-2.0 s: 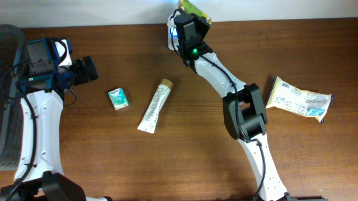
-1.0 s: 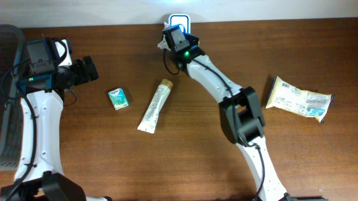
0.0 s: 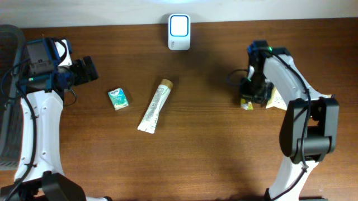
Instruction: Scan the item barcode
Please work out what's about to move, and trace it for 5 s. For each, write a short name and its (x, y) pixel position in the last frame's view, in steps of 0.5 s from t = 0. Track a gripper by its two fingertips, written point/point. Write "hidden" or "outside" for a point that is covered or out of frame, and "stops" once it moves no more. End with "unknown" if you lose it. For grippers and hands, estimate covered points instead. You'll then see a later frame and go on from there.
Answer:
green and yellow pouch: (249, 93) (272, 98) (279, 101) hidden (279, 101) (279, 101) (279, 101) (279, 101) hidden (279, 101) (279, 101)
white tube with gold cap: (156, 106) (156, 106) (156, 106) (156, 106) (156, 106) (160, 105) (183, 85) (201, 68) (199, 36) (190, 19) (188, 23)
pale yellow snack bag: (300, 100) (316, 102) (320, 102) stops
right gripper: (242, 97)/(257, 99) (267, 99)/(283, 101) (241, 92)/(254, 88) (180, 93)/(186, 77) (159, 105)/(165, 92) (156, 110)/(162, 98) (181, 92)/(185, 86) (198, 79)/(200, 76) (194, 50)/(198, 45) (189, 29)/(194, 24) (189, 29)/(195, 25)

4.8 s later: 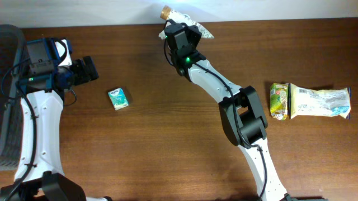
white tube with gold cap: (187, 23) (189, 22) (194, 9) (275, 65) (273, 78) (270, 92) (269, 100) stops
small teal tissue pack: (118, 99) (118, 99) (118, 99) (118, 99) (118, 99) (118, 99) (118, 99) (118, 99) (119, 99) hidden (190, 90)
right gripper: (189, 29)/(194, 26) (190, 28)/(196, 25) (193, 20)/(199, 16) (268, 67)/(280, 68) (216, 77)/(219, 72) (163, 86)/(158, 76) (128, 97)/(121, 83) (122, 105)/(118, 90) (124, 105)/(119, 93) (160, 100)/(164, 88) (183, 98)/(190, 87)

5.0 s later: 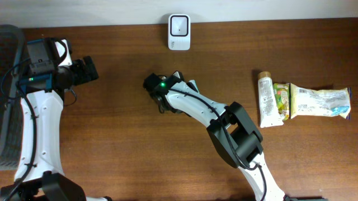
small teal tissue pack: (190, 90) (183, 97) hidden (180, 100) (180, 100) (173, 85) (171, 65) (183, 49) hidden hidden hidden
right gripper: (183, 98)/(190, 87) (175, 111)/(183, 92) (156, 105)/(167, 93) (189, 89)/(182, 78) (185, 102)/(182, 94) (178, 88)/(178, 84) (178, 71)/(178, 67) (190, 56)/(189, 53) (189, 37)/(189, 32) (187, 16)/(192, 13) (185, 22)/(190, 20)

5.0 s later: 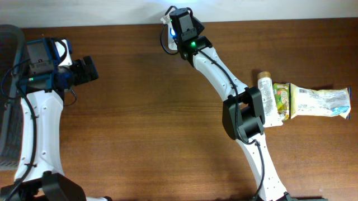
small teal tissue pack: hidden (153, 25) hidden hidden (275, 69) stops
right gripper: (185, 22)/(190, 20) (157, 32)/(160, 27) (217, 55)/(225, 52) (265, 73)/(277, 70) (260, 63)/(272, 54) (265, 55)/(269, 31) (324, 110)/(329, 90) (296, 112)/(317, 98) (253, 110)/(289, 104) (245, 123)/(277, 117) (245, 123)/(277, 117)

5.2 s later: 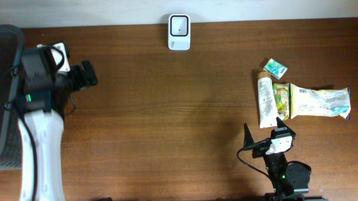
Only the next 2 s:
left gripper: (96, 83)/(88, 61) (120, 117)/(83, 116) (124, 127)/(89, 124) stops

